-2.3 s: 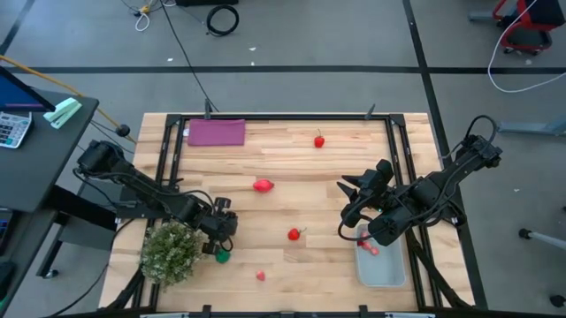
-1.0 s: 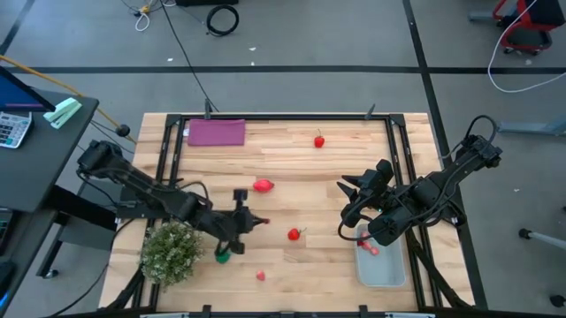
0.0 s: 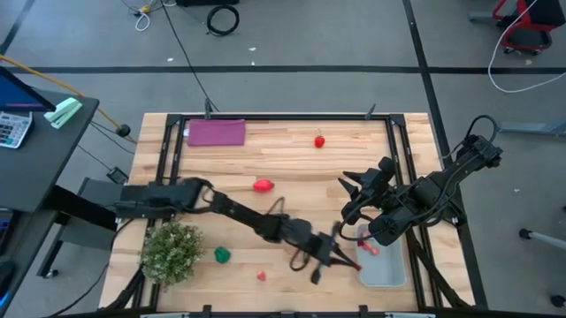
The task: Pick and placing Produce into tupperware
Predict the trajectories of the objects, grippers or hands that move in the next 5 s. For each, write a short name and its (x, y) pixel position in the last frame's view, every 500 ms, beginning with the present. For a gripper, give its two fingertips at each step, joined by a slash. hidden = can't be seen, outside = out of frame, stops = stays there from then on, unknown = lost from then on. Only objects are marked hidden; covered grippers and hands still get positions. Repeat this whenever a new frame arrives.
grey tupperware container: (379, 255) (379, 255) (379, 254) (378, 253) (378, 253) (378, 253) (375, 254) (371, 255) (368, 255) stops
dark red raspberry: (358, 268) (371, 268) (366, 241) (363, 252) (363, 252) (363, 252) (359, 251) (355, 250) (352, 250) stops
small pink strawberry: (374, 251) (374, 251) (374, 250) (374, 250) (374, 250) (374, 250) (370, 251) (366, 253) (363, 254) stops
small pink strawberry: (365, 234) (365, 234) hidden (365, 232) (365, 232) (365, 232) (362, 233) (359, 233) (356, 233) stops
robot's left gripper: (355, 265)/(355, 265) (367, 265)/(367, 265) (364, 239)/(364, 241) (367, 240)/(364, 248) (361, 260)/(359, 264) (360, 253)/(359, 253) (359, 250)/(358, 250) (354, 248)/(354, 248) (354, 249)/(354, 249) (351, 267)/(351, 267) (343, 268)/(343, 269)
robot's right gripper: (338, 178)/(343, 172) (337, 181)/(342, 175) (336, 188)/(341, 182) stops

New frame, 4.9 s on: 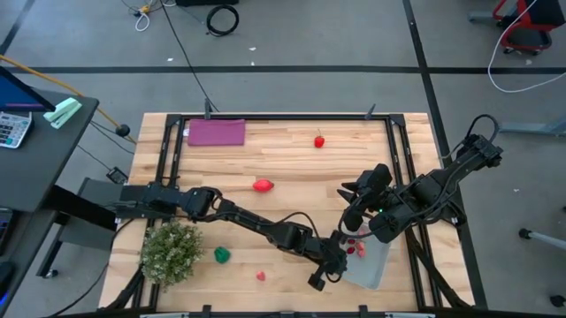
robot's left gripper: (345, 269)/(345, 270) (340, 264)/(340, 264) (287, 248)/(287, 249) (299, 232)/(296, 241) (302, 219)/(302, 229) (305, 224)/(306, 234) (303, 225)/(304, 234) (304, 230)/(304, 230) (305, 231)/(305, 231) (318, 230)/(318, 230) (355, 247)/(355, 247)

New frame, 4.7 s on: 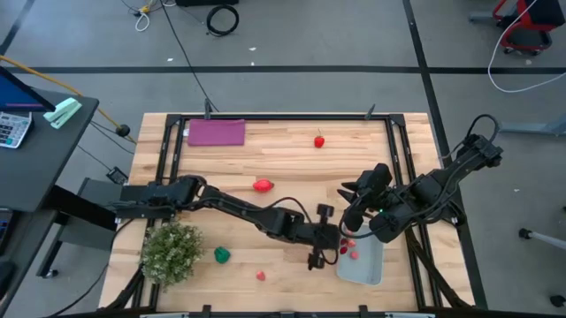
small pink strawberry: (351, 244) hidden hidden hidden (364, 236) stops
robot's left gripper: (339, 237)/(339, 237) (360, 254)/(360, 254) (363, 256)/(363, 256) (362, 246)/(361, 251) (335, 234)/(334, 239) (266, 170)/(266, 170) (206, 114)/(208, 116) (176, 99)/(177, 100) stops
robot's right gripper: (337, 190)/(342, 184) (337, 190)/(342, 184) (337, 190)/(342, 184) (337, 190)/(342, 184) (337, 190)/(342, 184) (336, 180)/(341, 175) (334, 154)/(340, 150) (326, 121)/(332, 119) (322, 125)/(328, 123) (317, 125)/(323, 122) (314, 128)/(323, 124)

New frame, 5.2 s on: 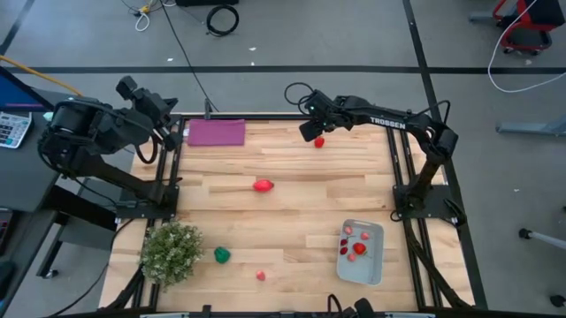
robot's right gripper: (314, 128)/(323, 124) (315, 132)/(323, 128) (314, 137)/(322, 133) (316, 138)/(325, 135) (313, 139)/(322, 136) (315, 138)/(323, 135) (316, 137)/(323, 135) (319, 136)/(320, 135) (316, 136)/(316, 136) (322, 181)/(322, 181) (333, 222)/(333, 222)

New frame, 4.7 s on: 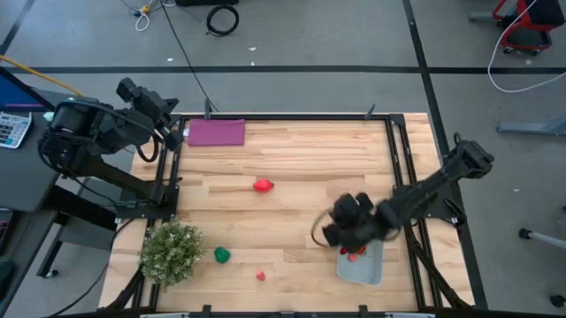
robot's left gripper: (178, 100)/(179, 102) (178, 100)/(179, 102) (178, 101)/(179, 101) (178, 101)/(179, 101) (190, 121)/(191, 124) (233, 172)/(232, 182) (255, 182)/(253, 197) (260, 175)/(259, 191) (264, 178)/(263, 195) (267, 180)/(266, 196) (271, 180)/(271, 192)
robot's right gripper: (328, 211)/(328, 211) (335, 226)/(335, 226) (339, 235)/(340, 235) (333, 234)/(338, 230) (304, 222)/(308, 215) (299, 206)/(303, 200) (299, 207)/(304, 200) (300, 206)/(304, 200) (300, 206)/(304, 200) (300, 206)/(304, 200) (302, 202)/(307, 195)

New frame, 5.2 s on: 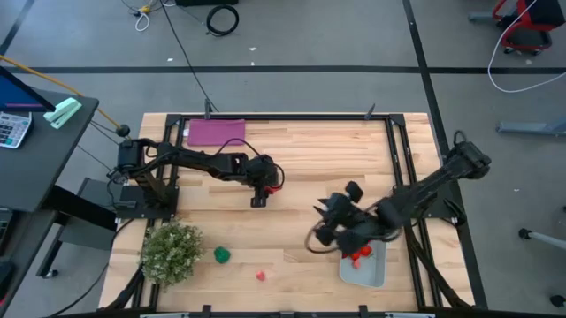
grey tupperware container: (363, 254) (363, 254) (363, 254) (362, 254) (352, 250) (331, 244) (320, 243) stops
dark red raspberry: (345, 254) (345, 254) (345, 254) (344, 254) (334, 252) (314, 248) (304, 248) (304, 248) (304, 248) hidden (304, 248)
red cherry with stem: (365, 250) hidden (365, 250) (365, 250) (354, 246) (333, 239) (322, 236) (322, 236) stops
red cherry with stem: (354, 254) (354, 254) (354, 254) (353, 254) (344, 251) (324, 246) (313, 245) stops
pinkish-red radish: (272, 187) (295, 196) (307, 208) (310, 211) (308, 211) (306, 211) (305, 214) (310, 223) (316, 232) stops
small pink strawberry: (356, 263) (356, 263) (356, 263) (356, 263) (346, 260) (327, 255) (317, 254) stops
small pink strawberry: hidden hidden (367, 238) (366, 237) (356, 234) (334, 227) (321, 226) (321, 226) hidden hidden (322, 225)
small pink strawberry: hidden (350, 231) (350, 231) (350, 231) (339, 229) (317, 224) (304, 224) hidden hidden hidden hidden
dark red raspberry: hidden (346, 244) (346, 244) (345, 244) (335, 241) (314, 238) (302, 238) (302, 238) hidden hidden hidden
robot's left gripper: (274, 182)/(273, 194) (298, 191)/(295, 205) (312, 201)/(308, 216) (315, 205)/(311, 221) (316, 204)/(311, 220) (313, 205)/(308, 220) (310, 207)/(306, 222) (317, 220)/(313, 235) (321, 226)/(318, 241) (324, 226)/(321, 243) (317, 223)/(313, 239)
robot's right gripper: (312, 205)/(317, 199) (358, 241)/(359, 239) (396, 260)/(396, 260) (396, 263)/(396, 263) (376, 252)/(376, 252) (349, 234)/(349, 234) (340, 225)/(340, 225) (352, 209)/(352, 208) (348, 196)/(348, 196) (345, 199)/(346, 199) (343, 203)/(343, 203)

